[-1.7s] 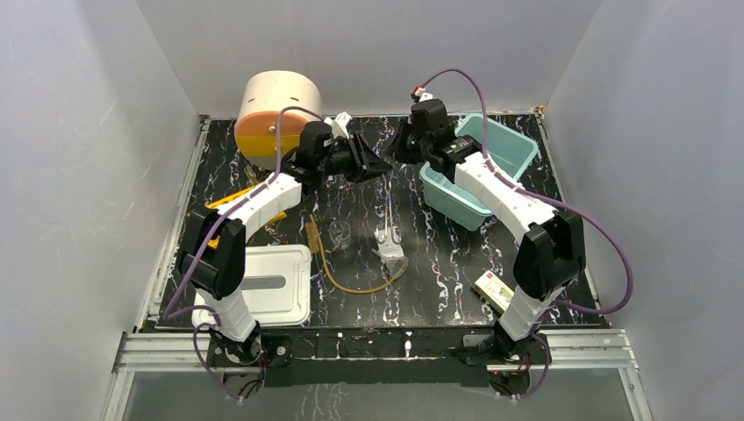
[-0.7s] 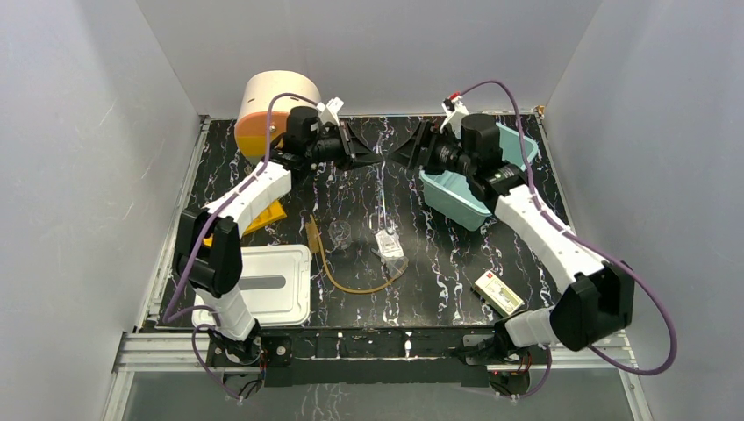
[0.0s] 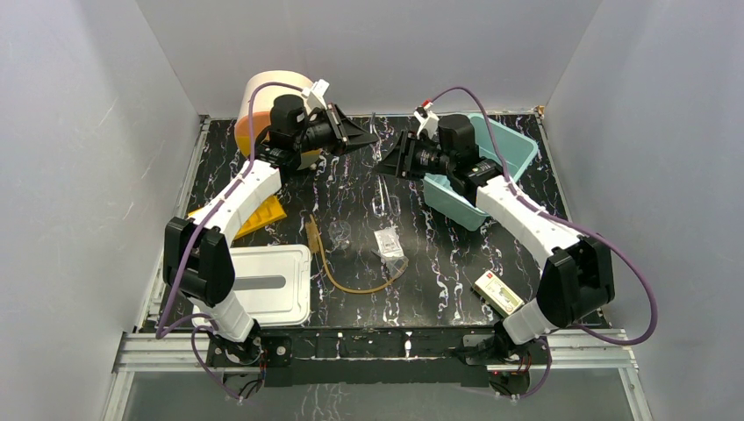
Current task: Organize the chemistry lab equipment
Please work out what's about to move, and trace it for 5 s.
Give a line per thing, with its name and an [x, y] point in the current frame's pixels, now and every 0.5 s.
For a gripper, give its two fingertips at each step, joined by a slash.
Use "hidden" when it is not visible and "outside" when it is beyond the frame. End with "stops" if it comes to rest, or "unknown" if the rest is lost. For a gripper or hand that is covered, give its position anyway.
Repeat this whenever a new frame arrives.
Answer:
metal crucible tongs: [379, 169] [394, 162] [436, 139] [457, 148] [465, 170] [469, 178] stops
robot's left gripper: [376, 139]/[376, 138] [370, 142]/[377, 134] [361, 148]/[376, 134] [347, 175]/[365, 162] [341, 179]/[361, 167] [338, 181]/[358, 170] [338, 181]/[358, 170] [335, 180]/[357, 169] [316, 207]/[340, 195] [307, 209]/[332, 198] [306, 209]/[331, 197]
robot's right gripper: [373, 169]/[382, 171] [376, 168]/[376, 168] [433, 141]/[433, 141] [484, 143]/[484, 143] [468, 172]/[468, 172] [472, 177]/[472, 177] [468, 177]/[474, 181] [471, 151]/[483, 157] [423, 139]/[439, 141] [378, 229]/[399, 220] [381, 257]/[398, 249]

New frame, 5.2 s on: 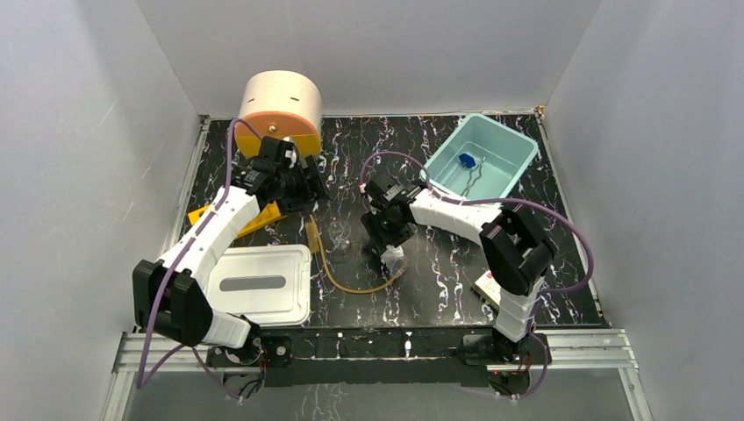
clear plastic funnel: [393, 264] [393, 264] [393, 263] [386, 244] [412, 193] [467, 162] [461, 179] [460, 183] [459, 185] hidden hidden
robot's right gripper: [379, 254]/[394, 246] [381, 254]/[386, 251] [383, 255]/[385, 254] [375, 236]/[375, 236] [413, 164]/[413, 164] [474, 133]/[474, 133] [457, 169]/[457, 169] [450, 184]/[450, 184] [448, 181]/[456, 186] [453, 150]/[467, 157] [386, 175]/[403, 173]

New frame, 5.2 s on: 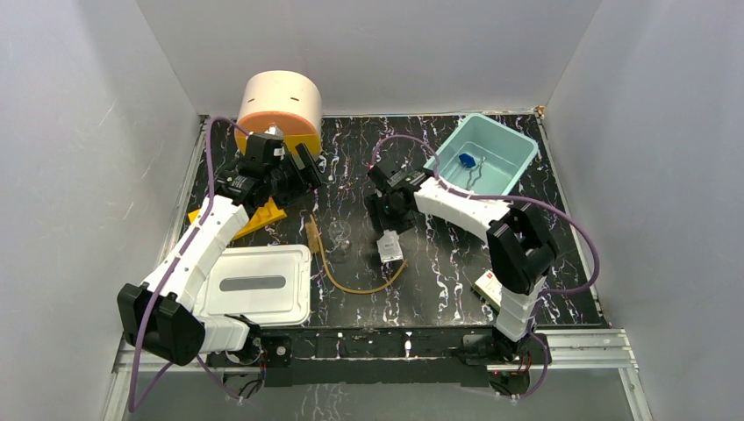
small white packet: [388, 244] [388, 244] [388, 245] [386, 243] [384, 242] [384, 241] [384, 230] [382, 211] [376, 191] [374, 185] [372, 179]
robot's left gripper: [302, 196]/[328, 182] [302, 197]/[328, 182] [307, 195]/[332, 181] [309, 194]/[334, 181] [310, 194]/[335, 180] [310, 194]/[335, 180] [311, 194]/[336, 180] [332, 195]/[353, 182] [359, 198]/[368, 191] [371, 193]/[372, 193] [370, 183]/[371, 182]
robot's right gripper: [379, 236]/[398, 231] [382, 254]/[404, 248] [387, 253]/[405, 250] [392, 250]/[399, 249] [383, 244]/[398, 241] [389, 239]/[391, 239] [392, 234]/[392, 234] [391, 195]/[391, 195] [382, 190]/[382, 190] [379, 188]/[379, 188] [378, 168]/[393, 176]

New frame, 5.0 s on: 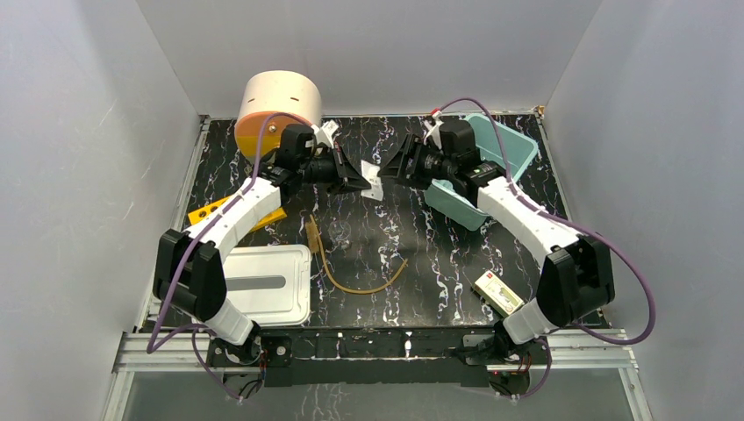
small white packet: [372, 180] [375, 163] [381, 154] [404, 151] [460, 153] [467, 179] hidden hidden hidden hidden hidden
robot's left gripper: [370, 186]/[370, 186] [375, 167]/[376, 166] [375, 164]/[376, 164] [363, 175]/[376, 163] [349, 188]/[367, 175] [346, 186]/[365, 173] [345, 185]/[365, 172] [343, 178]/[363, 166] [302, 194]/[325, 180] [276, 183]/[299, 168] [273, 185]/[297, 171]
robot's right gripper: [378, 173]/[393, 180] [376, 154]/[385, 166] [382, 155]/[383, 156] [407, 148]/[407, 148] [471, 153]/[471, 153] [463, 176]/[463, 176] [458, 174]/[458, 175] [463, 160]/[473, 166] [403, 164]/[419, 163] [359, 239]/[374, 230] [340, 222]/[354, 216]

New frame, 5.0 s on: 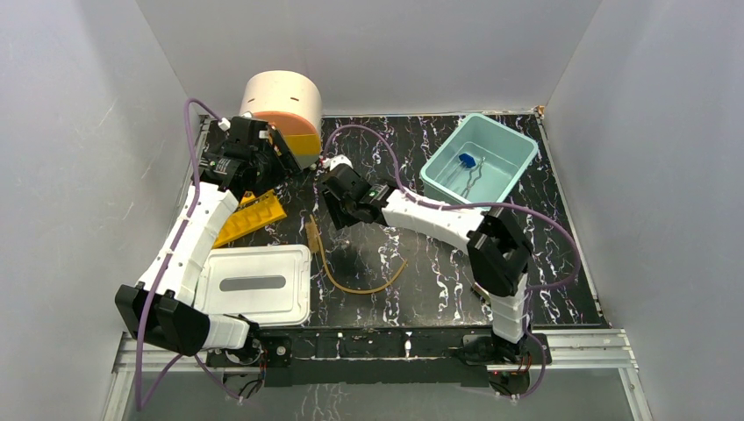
clear glass beaker: [339, 235] [339, 235] [339, 235] [365, 194] [411, 146] [467, 157] [484, 168] [488, 170] [489, 170] [489, 171] hidden
robot's left gripper: [274, 184]/[298, 169] [272, 188]/[296, 173] [270, 190]/[294, 176] [275, 188]/[300, 173] [285, 180]/[309, 165] [287, 176]/[312, 162] [286, 182]/[312, 168] [282, 181]/[309, 169] [281, 181]/[308, 169] [281, 183]/[308, 170] [271, 184]/[298, 167]
robot's right gripper: [338, 221]/[352, 214] [342, 226]/[351, 222] [349, 226]/[349, 226] [365, 201]/[365, 201] [427, 138]/[427, 138] [488, 152]/[488, 152] [500, 166]/[500, 166] [505, 163]/[505, 163] [504, 161]/[511, 163] [504, 145]/[517, 149] [422, 137]/[443, 133]

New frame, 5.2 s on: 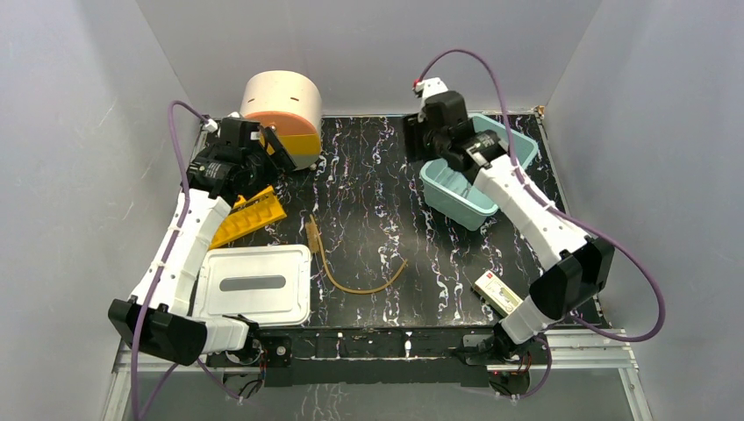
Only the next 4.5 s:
amber rubber tubing: [353, 270] [353, 270] [353, 270] [353, 269] [356, 265] [365, 245] [384, 205] [428, 182] [471, 158] [465, 169]
robot's left gripper: [264, 185]/[292, 165] [249, 171]/[281, 147] [250, 172]/[282, 147] [251, 173]/[283, 149] [248, 174]/[279, 150] [241, 171]/[274, 146] [257, 177]/[289, 154] [266, 177]/[297, 155] [269, 180]/[300, 159] [270, 181]/[301, 160]
robot's right gripper: [405, 150]/[426, 145] [345, 247]/[359, 233] [332, 285]/[338, 274] [332, 285]/[336, 277] [334, 277]/[334, 277] [342, 225]/[342, 225] [366, 165]/[366, 165] [417, 98]/[417, 98] [473, 105]/[473, 105] [463, 142]/[463, 142]

